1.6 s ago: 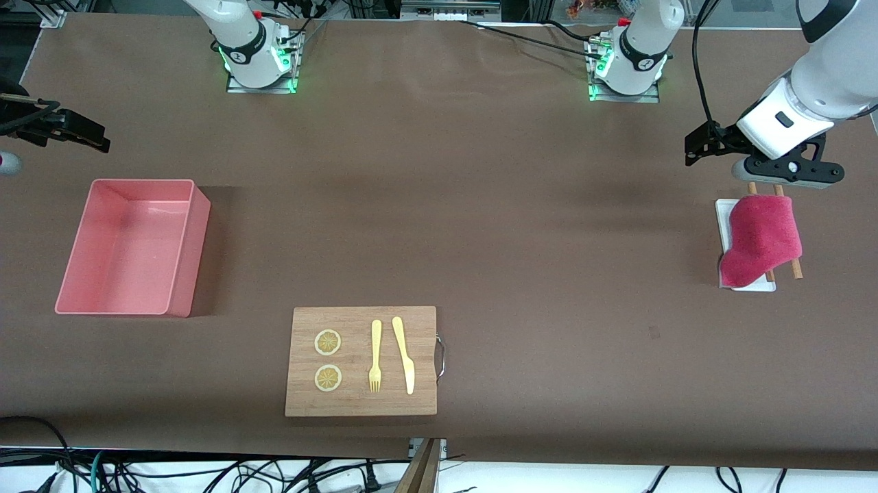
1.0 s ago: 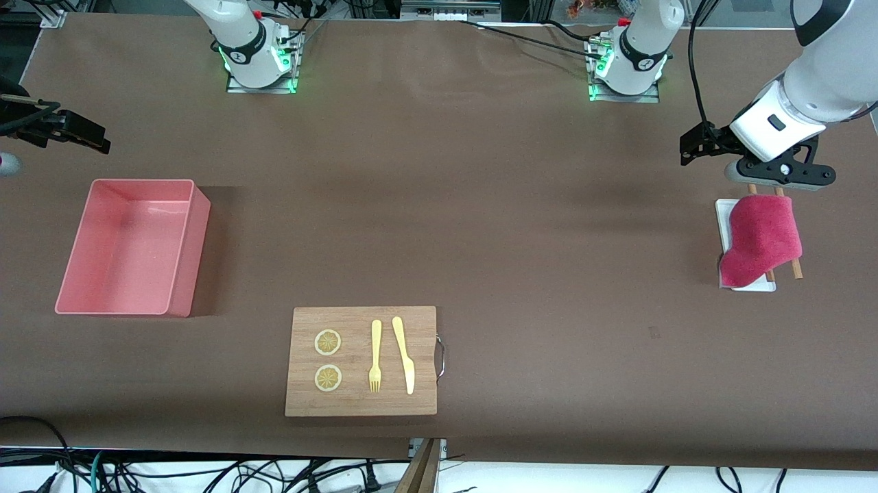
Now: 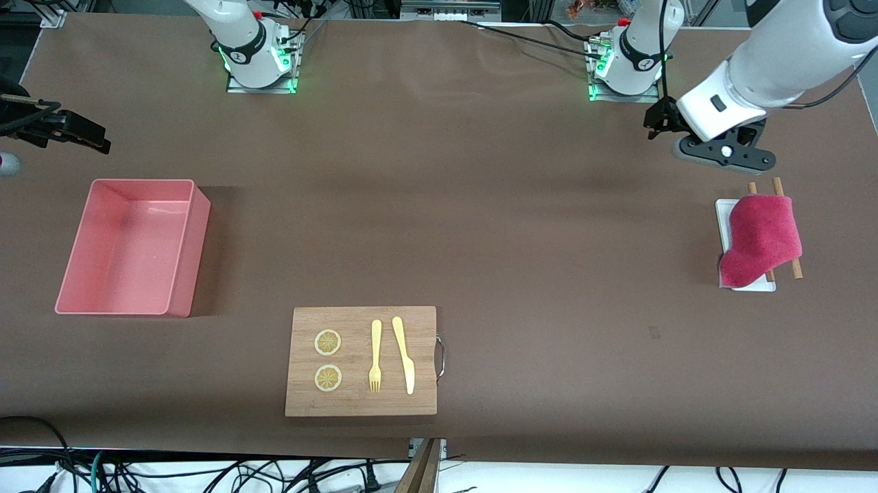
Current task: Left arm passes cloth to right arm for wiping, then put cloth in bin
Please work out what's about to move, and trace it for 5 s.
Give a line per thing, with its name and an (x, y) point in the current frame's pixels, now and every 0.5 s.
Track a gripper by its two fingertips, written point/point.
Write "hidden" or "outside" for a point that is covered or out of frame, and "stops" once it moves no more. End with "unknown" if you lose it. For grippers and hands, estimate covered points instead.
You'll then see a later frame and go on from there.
pink cloth: (760, 240) (760, 240) (760, 240) (760, 240) (760, 240) (760, 240) (760, 240) (760, 240) (760, 240) (764, 237) (776, 228)
robot's left gripper: (651, 134)/(702, 145) (644, 112)/(696, 125) (676, 114)/(728, 123) (785, 153)/(832, 170) (850, 167)/outside (828, 178)/(846, 212) (792, 189)/(806, 223) (779, 197)/(792, 229) (779, 212)/(782, 219) (804, 217)/(804, 218) (848, 203)/(848, 203)

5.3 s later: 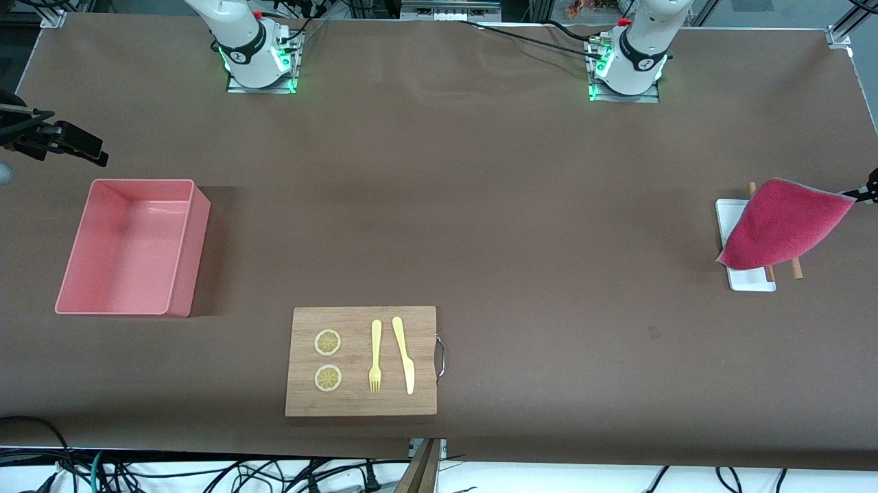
pink cloth: (782, 222) (742, 244) (649, 253) (555, 236) (521, 275) (460, 268) (419, 264) stops
robot's left gripper: (844, 199)/(844, 200) (786, 216)/(786, 217) (680, 221)/(681, 221) (575, 196)/(576, 196) (536, 239)/(536, 239) (446, 237)/(447, 237) (400, 227)/(400, 227) stops
robot's right gripper: (47, 156)/(103, 162) (60, 168)/(114, 173) (135, 211)/(182, 214) (217, 237)/(249, 254) (294, 247)/(319, 275) (348, 252)/(365, 285) (368, 254)/(383, 289) (374, 256)/(387, 291) (382, 245)/(397, 279) (378, 237)/(395, 271) (357, 224)/(375, 260)

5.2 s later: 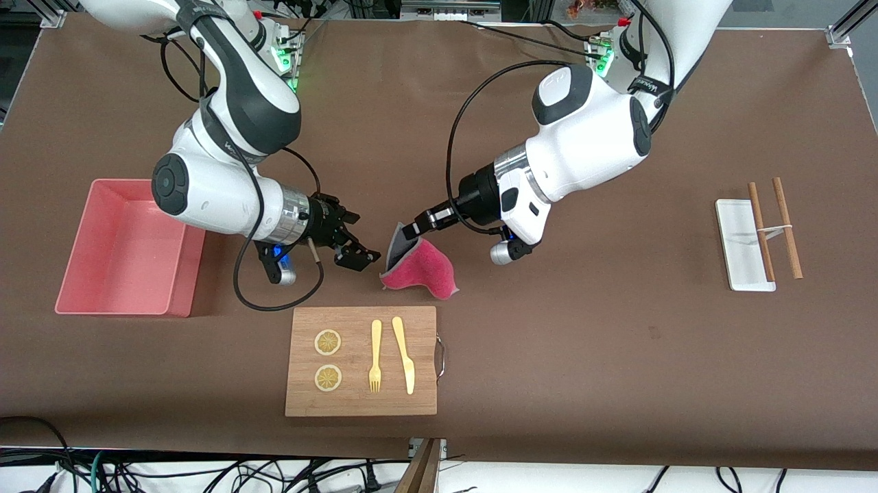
robot's right gripper: (357, 222)/(376, 257) (364, 220)/(383, 255) (382, 225)/(400, 259) (379, 227)/(397, 261) (370, 220)/(388, 256) (360, 223)/(377, 260) (366, 225)/(383, 262) (378, 228)/(395, 266) (391, 223)/(410, 259) (390, 224)/(408, 259) (403, 239)/(407, 248)

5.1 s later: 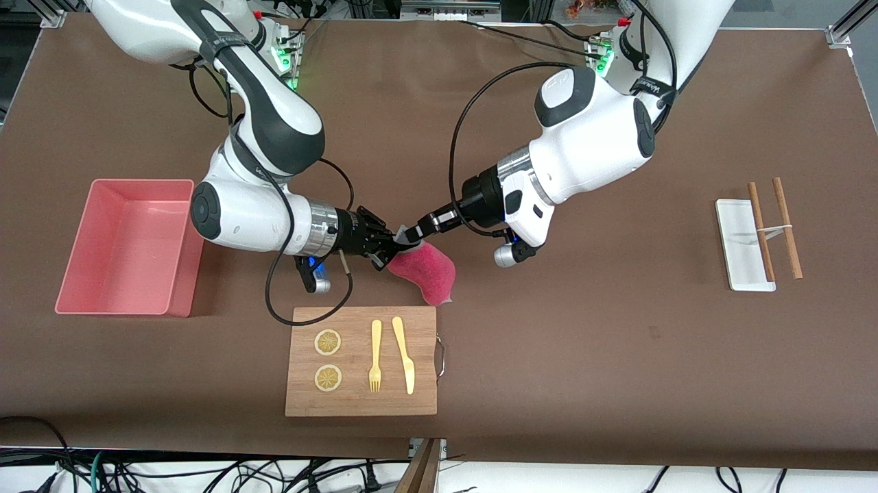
pink cloth: (424, 268) (422, 269) (418, 268) (409, 253) (416, 227) (403, 226) (342, 235) (310, 239) (304, 243) (345, 247) (385, 250)
robot's left gripper: (407, 235)/(408, 235) (407, 236)/(408, 235) (403, 237)/(412, 234) (405, 245)/(433, 233) (436, 264)/(466, 250) (486, 264)/(524, 255) (534, 246)/(578, 247) (588, 221)/(636, 229) (684, 179)/(736, 191) (699, 177)/(753, 190) (714, 182)/(768, 193)
robot's right gripper: (404, 242)/(406, 245) (403, 245)/(403, 246) (403, 245)/(403, 246) (406, 233)/(406, 233) (401, 209)/(401, 209) (371, 219)/(372, 219) (287, 238)/(288, 238) (230, 248)/(231, 248) (279, 249)/(279, 249) (352, 250)/(352, 250) (404, 244)/(404, 244)

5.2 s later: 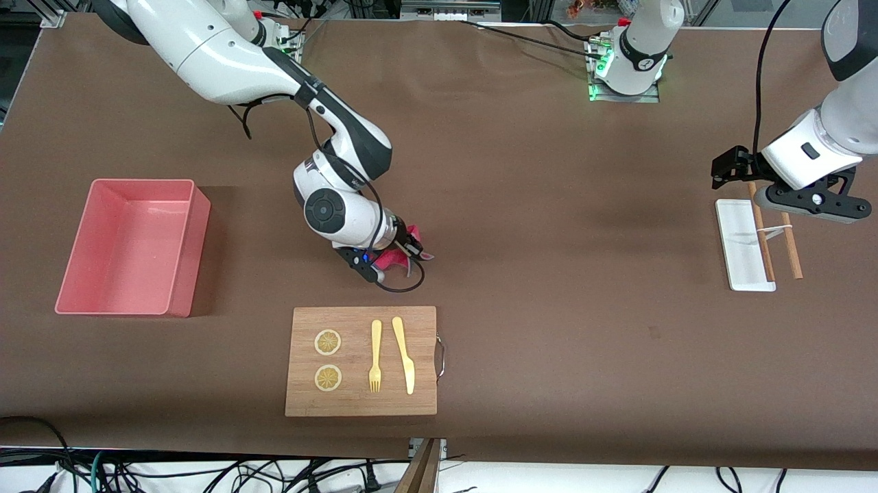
pink cloth: (398, 251) (398, 249) (372, 245) (329, 247) (292, 240) (259, 230) (222, 216) (129, 199) (113, 215) (123, 227) (135, 237)
robot's left gripper: (715, 184)/(769, 194) (713, 185)/(766, 196) (713, 203)/(766, 214) (720, 197)/(774, 207) stops
robot's right gripper: (413, 241)/(413, 242) (413, 239)/(414, 240) (367, 240)/(368, 240) (311, 247)/(312, 247) (274, 251)/(275, 251) (245, 231)/(245, 231) (177, 196)/(178, 196) (78, 178)/(79, 178) (59, 195)/(60, 195) (97, 225)/(97, 225) (133, 242)/(134, 242)

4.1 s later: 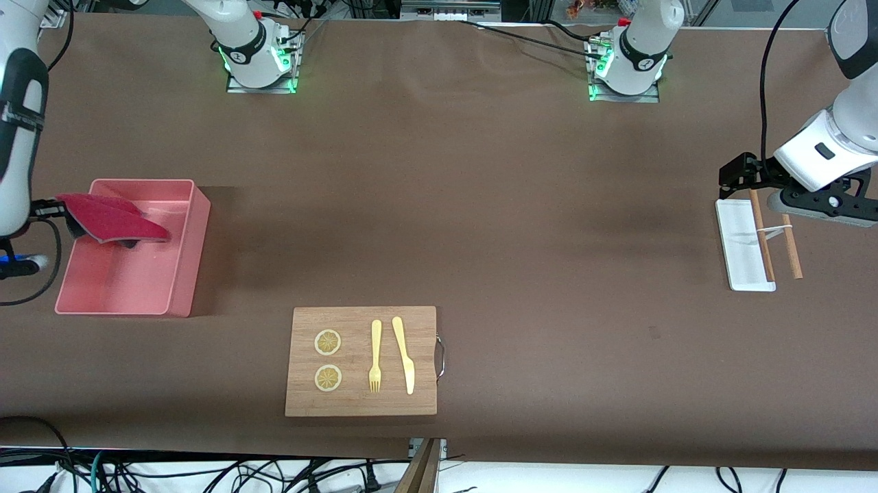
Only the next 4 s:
pink cloth: (114, 220) (126, 230) (138, 239) (145, 245) stops
robot's right gripper: (67, 202)/(68, 202) (106, 229)/(107, 229) (141, 245)/(141, 245) (139, 248)/(157, 245) (93, 243)/(131, 238) (60, 221)/(104, 215) (56, 198)/(109, 194) (29, 170)/(86, 167) (42, 147)/(98, 152)

